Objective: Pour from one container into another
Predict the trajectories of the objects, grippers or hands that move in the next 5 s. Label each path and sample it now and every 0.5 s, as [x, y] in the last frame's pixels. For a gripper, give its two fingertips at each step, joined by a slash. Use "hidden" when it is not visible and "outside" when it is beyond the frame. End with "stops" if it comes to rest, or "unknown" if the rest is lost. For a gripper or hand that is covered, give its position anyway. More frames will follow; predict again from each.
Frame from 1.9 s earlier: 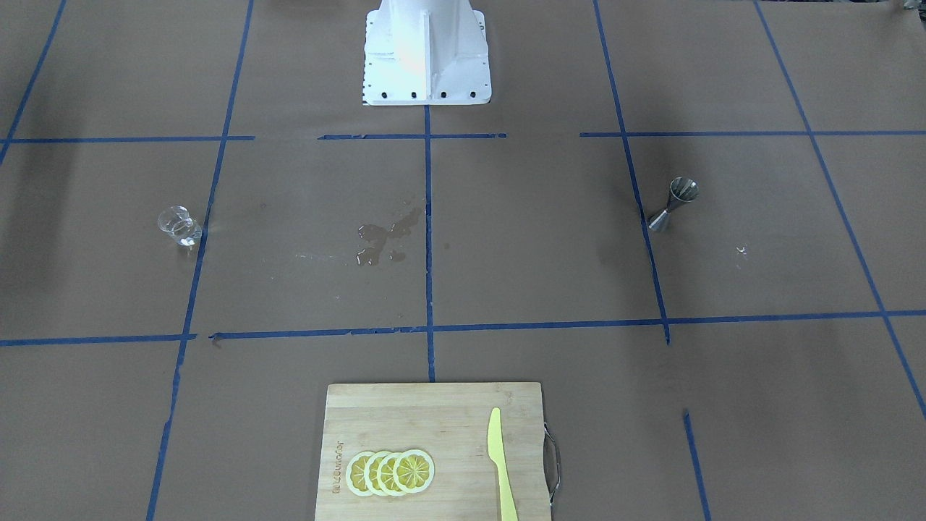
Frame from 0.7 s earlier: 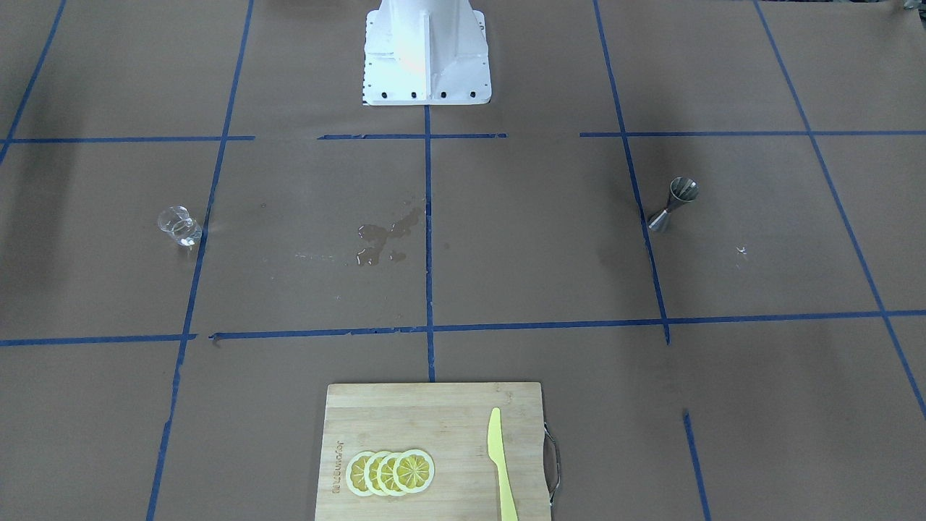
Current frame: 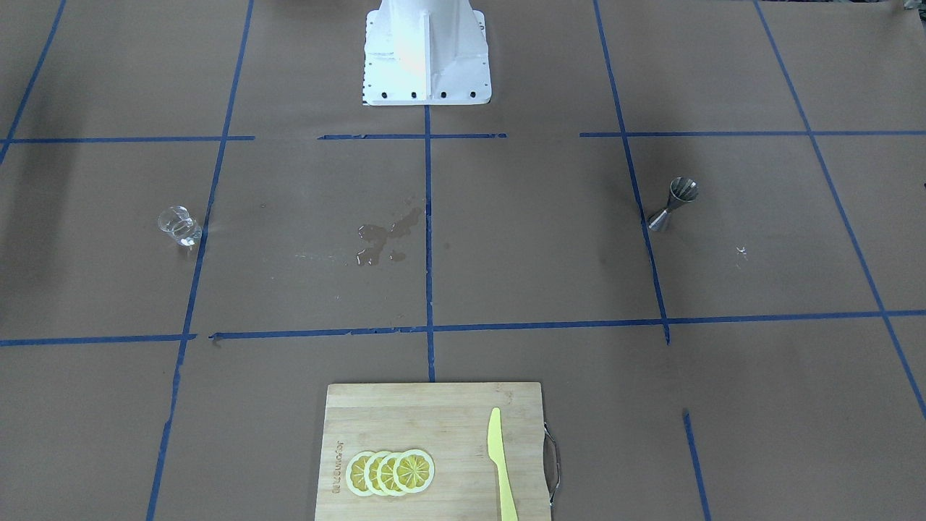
robot's left gripper: outside [889, 224]/[838, 209] [773, 213]/[727, 201] [711, 172]/[665, 164] [701, 156]/[656, 153] [694, 164]/[655, 164] [692, 173]/[659, 173] [692, 183]/[654, 184] [691, 191]/[649, 192] [687, 198]/[642, 200] [684, 201]/[640, 203]

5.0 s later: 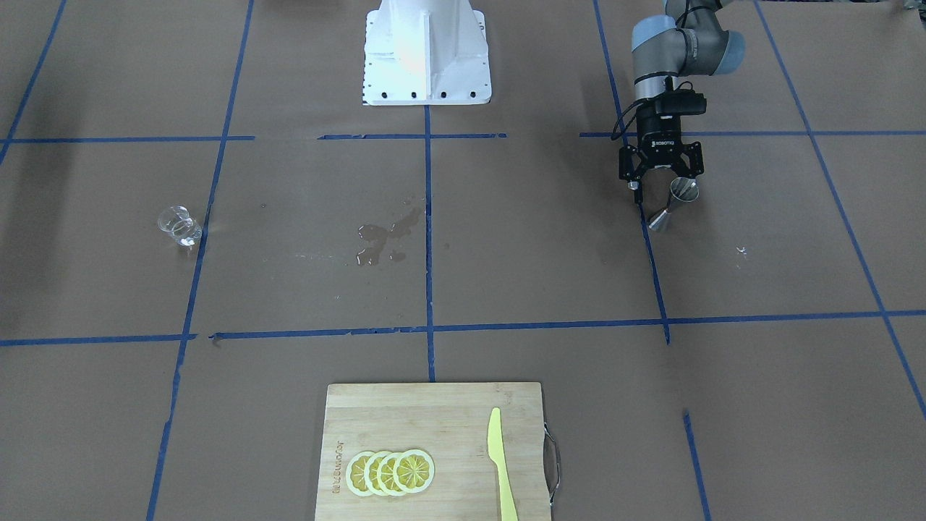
steel jigger: [673, 204] [673, 204] [673, 204] [673, 204] [675, 199] [679, 188] [662, 180] [627, 173] [591, 171] [557, 183] [523, 195]
robot's left gripper: [684, 201]/[641, 204] [695, 208]/[652, 212] [697, 217]/[654, 222] [693, 224]/[654, 228] [693, 231]/[674, 232] [685, 223]/[674, 223] [671, 211]/[660, 210] [627, 203]/[616, 199] [590, 212]/[577, 208] [549, 230]/[538, 225] [518, 235]/[507, 230]

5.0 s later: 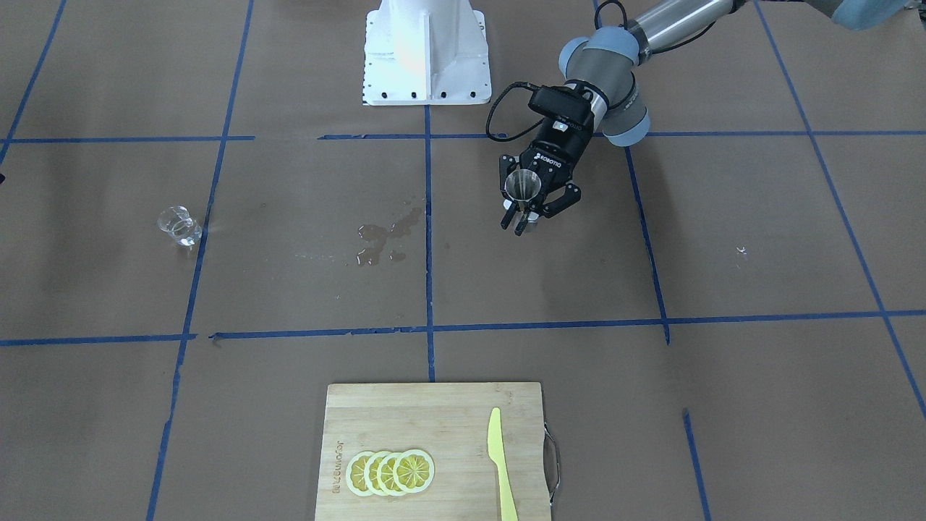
steel jigger: [521, 195] [515, 200] [509, 204] [504, 208] stops
robot's left gripper: [518, 235]/[507, 230] [513, 237]/[502, 232] [506, 241]/[495, 235] [503, 250]/[492, 245] stops
robot's right gripper: outside [100, 185]/[40, 201] [166, 181]/[104, 189] [206, 166]/[148, 171] [201, 184]/[146, 186] [209, 198]/[157, 199] [210, 202]/[158, 203] [210, 204]/[158, 205] [214, 215]/[162, 214] [208, 222]/[156, 221] [207, 227]/[154, 225]

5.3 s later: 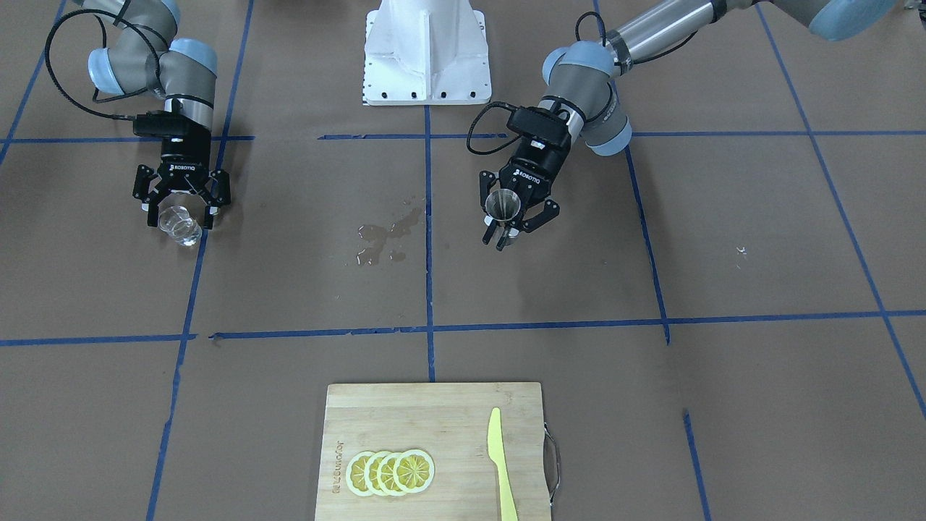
steel jigger: [501, 213] [501, 213] [501, 213] [501, 213] [501, 213] [501, 213] [496, 214] [491, 215] [486, 217] [474, 212] [462, 205]
small clear glass cup: [179, 227] [179, 227] [179, 227] [180, 227] [181, 227] [183, 226] [207, 217] [235, 206] [263, 195] [296, 183] [325, 171]
robot's left gripper: [498, 251]/[488, 246] [499, 251]/[488, 246] [498, 251]/[488, 245] [498, 250]/[487, 245] [498, 250]/[487, 245] [497, 250]/[486, 244] [496, 249]/[485, 243] [496, 248]/[485, 243] [485, 254]/[474, 249] [469, 249]/[459, 244] [458, 238]/[448, 232]
robot's right gripper: [206, 231]/[154, 228] [206, 234]/[155, 231] [205, 236]/[154, 233] [208, 236]/[157, 234] [207, 240]/[161, 238] [198, 244]/[170, 243] [214, 239]/[186, 240] [255, 232]/[226, 234] [282, 215]/[251, 218] [317, 199]/[285, 202] [347, 188]/[315, 193]

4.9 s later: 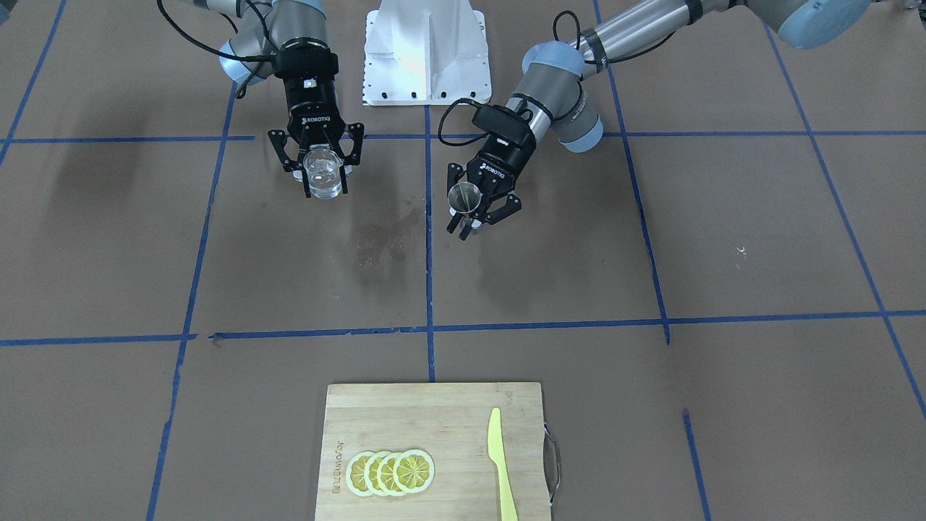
steel jigger: [464, 207] [455, 198] [446, 190] [437, 182] [429, 176] [421, 170] [418, 168] stops
small clear glass cup: [323, 174] [333, 162] [343, 150] [353, 139] [361, 132] [369, 124] [372, 123] stops
robot's left gripper: [461, 241]/[451, 235] [445, 229]/[436, 222] [435, 220]/[426, 213] [430, 212]/[422, 205] [421, 200]/[415, 193] [409, 200]/[402, 192] [405, 201]/[399, 193] [401, 194]/[395, 186] stops
robot's right gripper: [342, 192]/[310, 196] [356, 182]/[324, 186] [372, 174]/[338, 178] [370, 160]/[335, 162] [374, 154]/[340, 156] [386, 143]/[354, 146] [393, 138]/[360, 139] stops

